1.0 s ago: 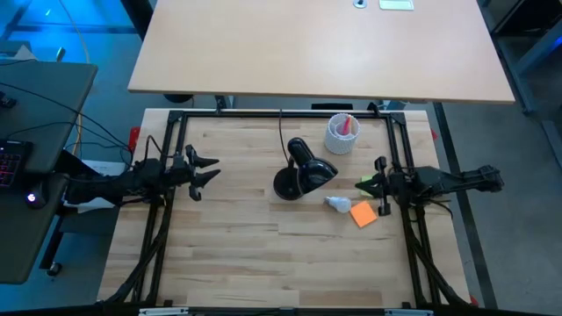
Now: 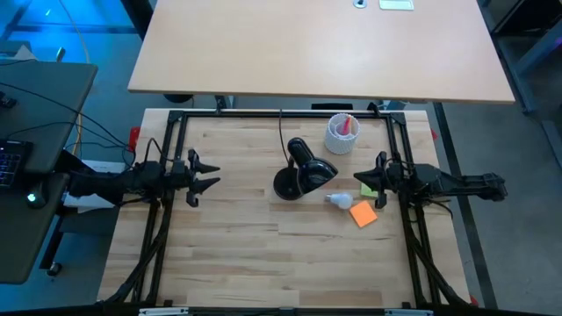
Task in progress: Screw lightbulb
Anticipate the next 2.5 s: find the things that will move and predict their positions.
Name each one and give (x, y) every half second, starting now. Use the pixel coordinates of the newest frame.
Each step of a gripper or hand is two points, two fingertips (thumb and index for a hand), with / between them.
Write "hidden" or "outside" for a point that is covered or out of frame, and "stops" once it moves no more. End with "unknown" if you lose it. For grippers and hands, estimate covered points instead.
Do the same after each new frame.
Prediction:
human hand: outside outside outside outside (25, 195)/(40, 194) (24, 178)/(40, 175)
robot's left gripper: (220, 169)/(220, 179) (221, 183)/(220, 193) stops

